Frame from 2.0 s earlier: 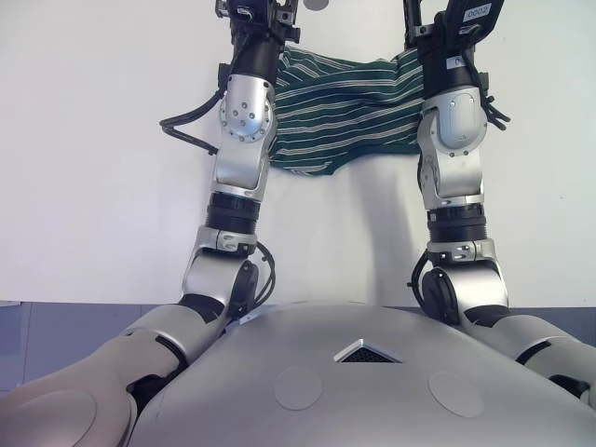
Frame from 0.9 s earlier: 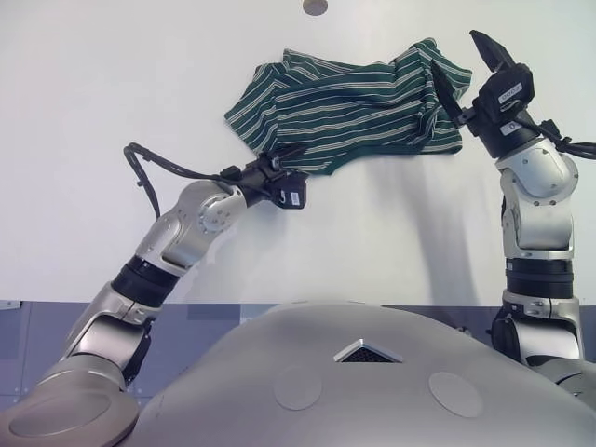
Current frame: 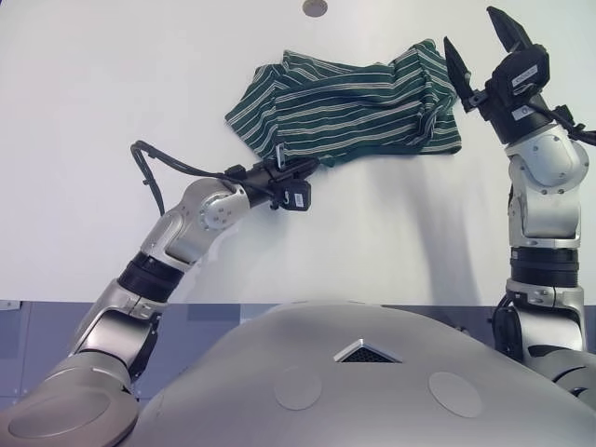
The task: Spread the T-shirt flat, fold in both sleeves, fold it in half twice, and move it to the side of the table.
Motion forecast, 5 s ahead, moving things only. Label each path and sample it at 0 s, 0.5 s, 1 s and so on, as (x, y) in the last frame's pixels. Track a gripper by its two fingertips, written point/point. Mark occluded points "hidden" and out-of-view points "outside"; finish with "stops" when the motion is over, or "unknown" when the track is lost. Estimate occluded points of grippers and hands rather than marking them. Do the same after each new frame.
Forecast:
green striped T-shirt: (346, 108) (353, 106) (353, 106) (354, 105) (357, 111) (364, 147) (367, 168) (364, 168) (353, 154) (346, 149) (347, 149)
left gripper: (319, 160)/(319, 165) (328, 146)/(328, 151) (326, 143)/(326, 148) (326, 138)/(326, 143) (329, 140)/(329, 145) (329, 179)/(327, 183) (323, 166)/(321, 170) (308, 75)/(307, 80) (293, 30)/(293, 34) (273, 14)/(282, 19) (190, 11)/(225, 12)
right gripper: (445, 36)/(488, 7) (429, 173)/(441, 143) (422, 149)/(431, 126) (429, 137)/(430, 131) (427, 136)/(429, 131) (416, 175)/(417, 170) (421, 168)/(421, 162) (449, 91)/(449, 86) (417, 39)/(418, 35) (381, 23)/(388, 17) (420, 45)/(432, 40)

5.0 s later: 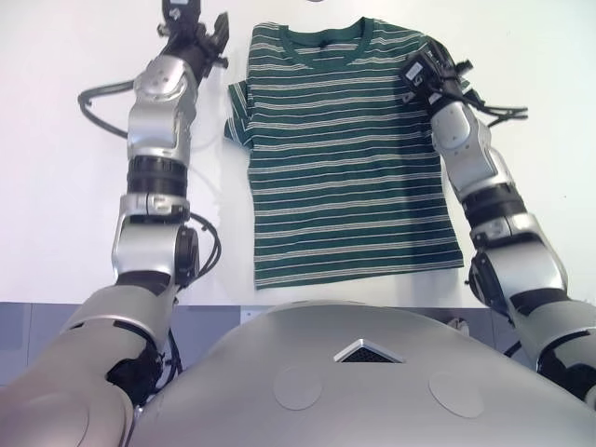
green striped T-shirt: (347, 149) (347, 152) (347, 152) (340, 148) (330, 146) (332, 148) stops
left gripper: (190, 11)/(225, 12) (234, 90)/(245, 95) (236, 91)/(243, 94) (208, 87)/(214, 89) (194, 69)/(199, 71) (246, 66)/(251, 68) (261, 30)/(294, 34) (258, 9)/(301, 13) (256, 5)/(293, 9) (254, 1)/(284, 5) (257, 43)/(281, 59)
right gripper: (420, 45)/(432, 40) (428, 72)/(441, 66) (419, 69)/(430, 63) (418, 66)/(430, 60) (418, 64)/(429, 58) (417, 62)/(427, 57) (421, 37)/(450, 31) (425, 31)/(457, 24) (428, 41)/(448, 35) (431, 50)/(439, 46) (429, 87)/(439, 76)

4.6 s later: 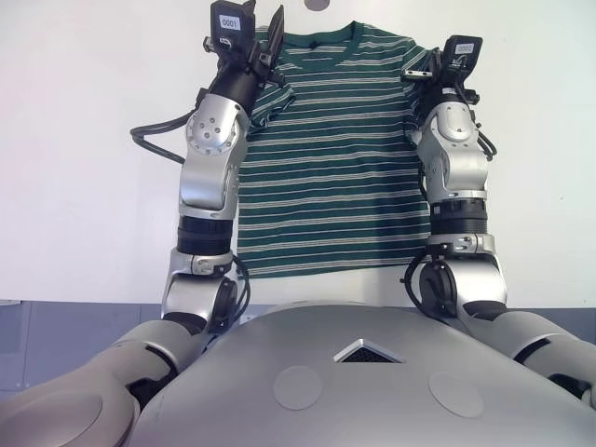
green striped T-shirt: (335, 149) (332, 151) (330, 153) (328, 154) (328, 154) (328, 154) (328, 152) (322, 152) stops
left gripper: (253, 0)/(282, 5) (258, 53)/(280, 73) (263, 107)/(279, 141) (261, 163)/(270, 203) (252, 225)/(250, 257) (276, 252)/(273, 273) (277, 250)/(277, 256) (249, 237)/(248, 241) (223, 250)/(220, 261) (245, 242)/(241, 259) (255, 264)/(252, 273)
right gripper: (431, 52)/(438, 48) (428, 96)/(439, 83) (425, 140)/(441, 118) (430, 190)/(447, 163) (449, 248)/(457, 224) (433, 258)/(437, 241) (427, 240)/(427, 235) (421, 228)/(422, 223) (414, 239)/(415, 234) (408, 243)/(410, 238) (405, 243)/(407, 237)

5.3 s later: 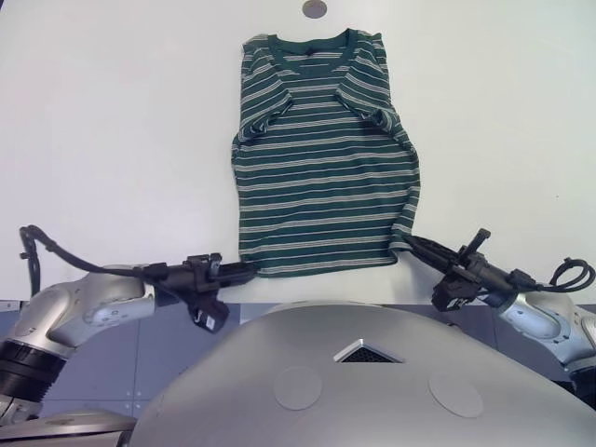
green striped T-shirt: (323, 156) (328, 156) (333, 184) (327, 197) (333, 159) (324, 145) (326, 138) (327, 138) (374, 170) (403, 175) (415, 172)
left gripper: (260, 266)/(258, 272) (269, 250)/(266, 254) (252, 276)/(250, 281) (244, 276)/(240, 282) (251, 119)/(248, 125) (246, 55)/(250, 68) outside outside outside outside (368, 198)/(356, 231)
right gripper: (403, 241)/(405, 236) (435, 223)/(435, 219) (458, 255)/(458, 250) (467, 273)/(467, 267) (452, 128)/(452, 123) (405, 93)/(405, 84) (395, 48)/(413, 17) (287, 158)/(300, 113) (363, 235)/(354, 202) (455, 207)/(458, 172) (505, 198)/(515, 162)

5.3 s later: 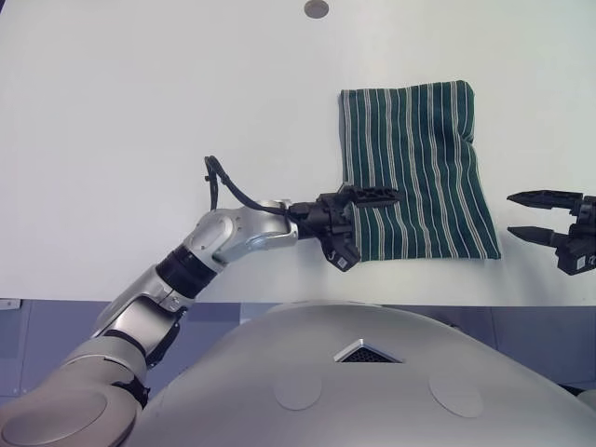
green striped T-shirt: (415, 172) (415, 172) (414, 172) (394, 177) (373, 183) (358, 189) (344, 194) (340, 188) (339, 177) (282, 147) (141, 71)
left gripper: (401, 196)/(389, 222) (393, 205)/(388, 218) (388, 212)/(386, 218) (354, 223)/(352, 227) (326, 214)/(324, 219) (316, 191)/(314, 196) (306, 169)/(304, 174) (298, 101)/(304, 118) (316, 79)/(327, 106) (286, 121)/(299, 151) (112, 34)/(145, 42)
right gripper: (507, 229)/(507, 197) (479, 226)/(477, 212) (465, 227)/(463, 222) (444, 229)/(444, 225) (427, 223)/(427, 218) (419, 212)/(419, 206) (410, 201)/(410, 193) (425, 166)/(436, 155) (449, 132)/(465, 129) (444, 117)/(462, 117) (453, 59)/(473, 61)

